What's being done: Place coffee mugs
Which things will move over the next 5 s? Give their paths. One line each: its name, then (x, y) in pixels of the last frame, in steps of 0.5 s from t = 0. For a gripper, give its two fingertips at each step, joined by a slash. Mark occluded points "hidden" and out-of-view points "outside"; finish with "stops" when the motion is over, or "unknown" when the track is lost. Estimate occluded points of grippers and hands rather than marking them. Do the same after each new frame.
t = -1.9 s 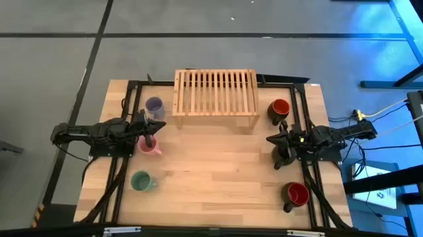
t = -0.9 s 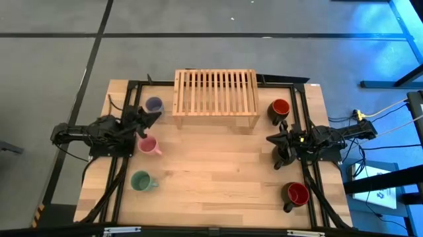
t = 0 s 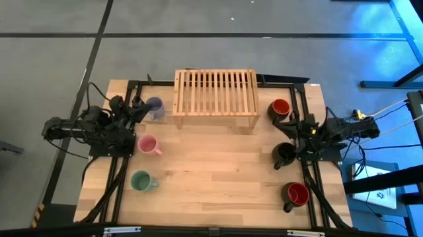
all-black mug: (283, 155) (283, 155) (283, 155) (283, 155) (281, 147) (278, 139) (276, 130) (258, 90) (248, 78) (245, 78) (244, 76)
robot's left gripper: (152, 105)/(152, 105) (153, 96)/(153, 96) (165, 95)/(165, 95) (170, 98)/(170, 98) stops
robot's right gripper: (274, 125)/(274, 125) (268, 127)/(268, 127) (276, 153)/(282, 149) (276, 156)/(283, 153) (273, 156)/(278, 154) (274, 156)/(274, 156) (264, 129)/(264, 129) (250, 93)/(250, 93) (242, 81)/(242, 81) (241, 81)/(241, 81) (238, 80)/(240, 79)

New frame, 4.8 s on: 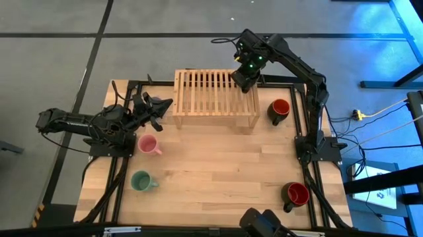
robot's right gripper: (239, 81)/(240, 80) (237, 78)/(240, 76) (248, 74)/(251, 72) (268, 73)/(271, 71) (277, 102)/(283, 99) (272, 115)/(278, 111) (272, 112)/(278, 108) (273, 119)/(278, 115) (276, 117)/(276, 117) (277, 112)/(277, 111) (271, 103)/(271, 103)

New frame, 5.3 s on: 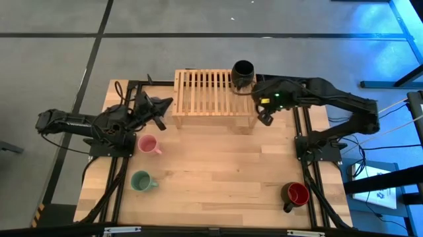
robot's left gripper: (173, 99)/(173, 99) (174, 101)/(174, 101) (174, 102)/(174, 102) (175, 103)/(175, 103) (175, 103)/(175, 103) (175, 103)/(175, 103) (175, 103)/(175, 103) (175, 103)/(175, 103) (174, 103)/(175, 104) stops
robot's right gripper: (258, 104)/(258, 104) (230, 111)/(230, 111) (222, 109)/(222, 109) (218, 106)/(218, 106) (222, 102)/(222, 102) (221, 104)/(221, 104) (218, 103)/(221, 99) (215, 98)/(219, 92) (224, 98)/(227, 91) (229, 112)/(233, 105) (227, 121)/(231, 115)

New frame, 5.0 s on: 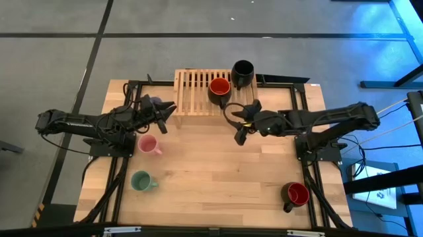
black mug with orange interior: (219, 92) (219, 92) (219, 92) (219, 92) (219, 92) (219, 92) (217, 91) (221, 81) (213, 77) (221, 76) (219, 77)
robot's right gripper: (227, 121)/(231, 115) (222, 110)/(228, 105) (224, 105)/(231, 102) (220, 125)/(226, 120) (222, 114)/(228, 111) (221, 105)/(227, 102) (222, 102)/(224, 101) (223, 92)/(226, 91) (216, 86)/(218, 86) (221, 85)/(223, 85) (217, 87)/(224, 86)

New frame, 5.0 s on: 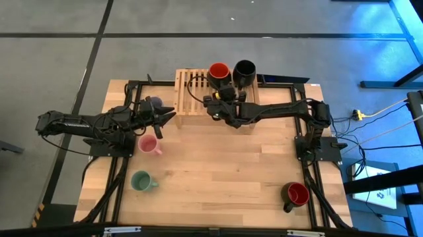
black mug with dark red interior: (295, 196) (295, 196) (295, 196) (295, 196) (295, 196) (283, 187) (269, 175) (254, 163) (240, 159) (234, 157) (234, 157)
robot's right gripper: (217, 87)/(224, 86) (218, 86)/(228, 84) (229, 122)/(238, 117) (259, 174)/(268, 169) (283, 191)/(293, 187) (283, 196)/(292, 193) (280, 189)/(280, 189) (246, 164)/(247, 164) (227, 162)/(227, 162) (224, 161)/(228, 159) (231, 175)/(239, 169)

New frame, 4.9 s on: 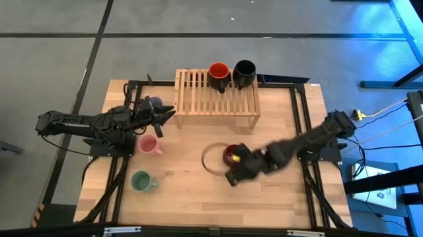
black mug with dark red interior: (234, 157) (234, 157) (233, 155) (233, 153) (229, 152) (226, 151) (210, 127) (199, 105) (195, 89) (192, 75) (192, 76)
robot's left gripper: (174, 107)/(175, 111) (175, 110)/(176, 114) (174, 109)/(176, 112) (174, 109)/(176, 112) (174, 109)/(176, 112) (174, 109)/(176, 112) (176, 115)/(177, 119) (177, 130)/(177, 134) stops
robot's right gripper: (230, 172)/(237, 167) (234, 182)/(240, 177) (230, 177)/(236, 173) (227, 167)/(234, 164) (234, 162)/(235, 162) (227, 164)/(229, 163) (213, 153)/(215, 151) (192, 110)/(194, 110) (192, 89)/(194, 89) stops

